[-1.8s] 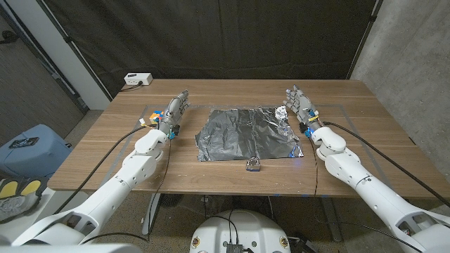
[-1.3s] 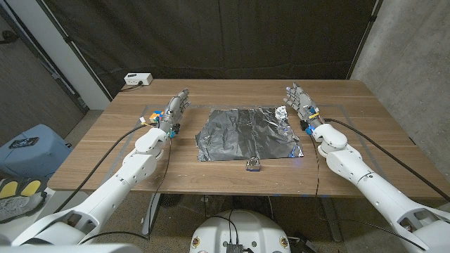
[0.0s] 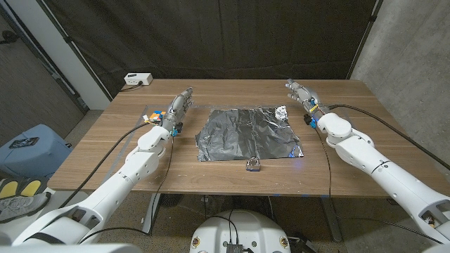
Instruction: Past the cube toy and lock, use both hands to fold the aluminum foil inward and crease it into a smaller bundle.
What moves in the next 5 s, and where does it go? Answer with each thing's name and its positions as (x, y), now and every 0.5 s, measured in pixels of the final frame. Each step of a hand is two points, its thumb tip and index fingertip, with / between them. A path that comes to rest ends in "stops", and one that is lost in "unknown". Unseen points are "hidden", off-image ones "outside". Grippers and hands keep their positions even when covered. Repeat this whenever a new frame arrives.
left robot hand: (188, 94)/(191, 88) (189, 95)/(192, 88) (190, 95)/(194, 88) (192, 96)/(196, 89) (194, 96)/(198, 89) (198, 96)/(202, 88) (200, 96)/(205, 90) (200, 98)/(206, 93) (200, 100)/(207, 96) (200, 102)/(208, 100) (199, 105)/(208, 103)
right robot hand: (290, 87)/(289, 80) (285, 90)/(288, 83) (282, 93)/(288, 85) (283, 95)/(290, 86) (285, 97)/(292, 88) (288, 98)/(294, 90) (288, 98)/(295, 90) (287, 98)/(294, 90) (285, 98)/(293, 91) (283, 98)/(291, 92) (279, 100)/(288, 94)

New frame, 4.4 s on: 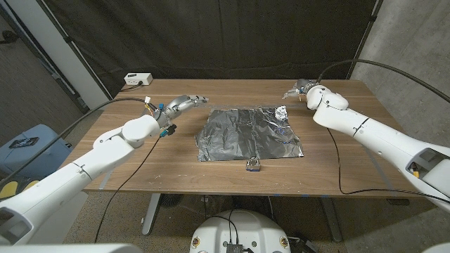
left robot hand: (200, 102)/(208, 99) (199, 104)/(208, 102) (198, 106)/(207, 105) (197, 108)/(207, 108) (197, 108)/(206, 108) (200, 112)/(207, 111) (205, 119)/(210, 115) (208, 121)/(210, 116) (210, 123)/(211, 116) (213, 126)/(213, 117) (215, 126)/(215, 118)
right robot hand: (283, 98)/(292, 91) (280, 100)/(289, 94) (277, 102)/(285, 96) (274, 104)/(283, 99) (275, 107)/(283, 103) (276, 109)/(283, 105) (278, 110)/(285, 107) (278, 110)/(285, 108) stops

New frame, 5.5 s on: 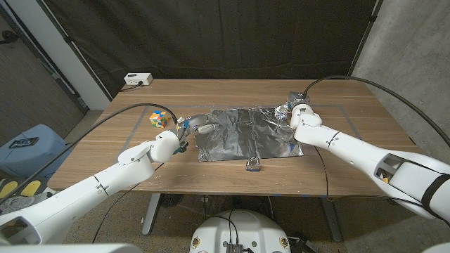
left robot hand: (217, 126)/(217, 119) (219, 127)/(218, 119) (220, 128)/(219, 120) (221, 128)/(220, 121) (222, 130)/(221, 122) (223, 133)/(223, 125) (223, 135)/(224, 127) stops

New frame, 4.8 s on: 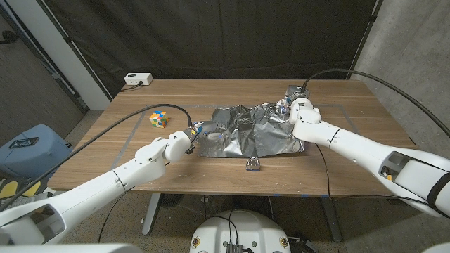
aluminum foil sheet: (250, 131) (251, 130) (251, 129) (251, 128) (250, 128) (249, 128) (248, 129) (246, 130) (243, 130) (238, 129) (235, 129)
right robot hand: (279, 105)/(283, 103) (279, 100)/(283, 98) (279, 95)/(283, 94) (279, 91)/(283, 89) (277, 88)/(281, 86) (275, 85)/(279, 84) (272, 84)/(276, 82) (267, 83)/(272, 81) (263, 83)/(267, 80) (258, 82)/(262, 79) (253, 81)/(257, 79)

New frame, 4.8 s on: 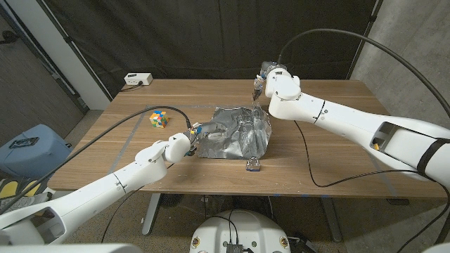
aluminum foil sheet: (236, 129) (232, 129) (231, 130) (230, 131) (229, 131) (229, 132) (229, 133) stops
left robot hand: (223, 135)/(227, 129) (223, 135)/(227, 129) (222, 136)/(226, 129) (222, 136)/(226, 130) (221, 135)/(227, 131) (220, 135)/(226, 130) (219, 134)/(225, 129) (215, 130)/(219, 123) (210, 127)/(213, 120) (206, 126)/(208, 118) (207, 124)/(207, 116)
right robot hand: (255, 81)/(259, 79) (250, 82)/(255, 79) (247, 83)/(251, 81) (245, 84)/(249, 82) (241, 86)/(245, 85) (235, 89)/(241, 89) (229, 93)/(237, 95) (229, 93)/(237, 95) (230, 90)/(237, 95) (231, 91)/(238, 98) (234, 95)/(240, 102)

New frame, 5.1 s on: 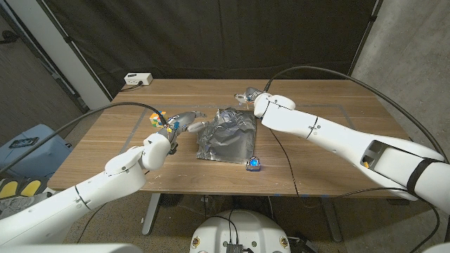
aluminum foil sheet: (228, 136) (228, 136) (228, 136) (228, 136) (228, 136) (228, 136) (229, 136) (229, 135) (225, 134) (221, 133) (220, 131)
left robot hand: (208, 123)/(207, 115) (210, 121)/(207, 112) (212, 119)/(212, 108) (218, 120)/(218, 109) (223, 125)/(225, 114) (228, 132)/(233, 120) (231, 135)/(237, 122) (229, 134)/(236, 122) (226, 133)/(233, 120) (223, 131)/(229, 118) (221, 130)/(228, 117)
right robot hand: (235, 96)/(240, 103) (234, 98)/(238, 106) (233, 101)/(237, 109) (232, 101)/(236, 109) (232, 101)/(236, 109) (234, 100)/(238, 109) (236, 100)/(239, 109) (235, 101)/(239, 110) (235, 103)/(239, 111) stops

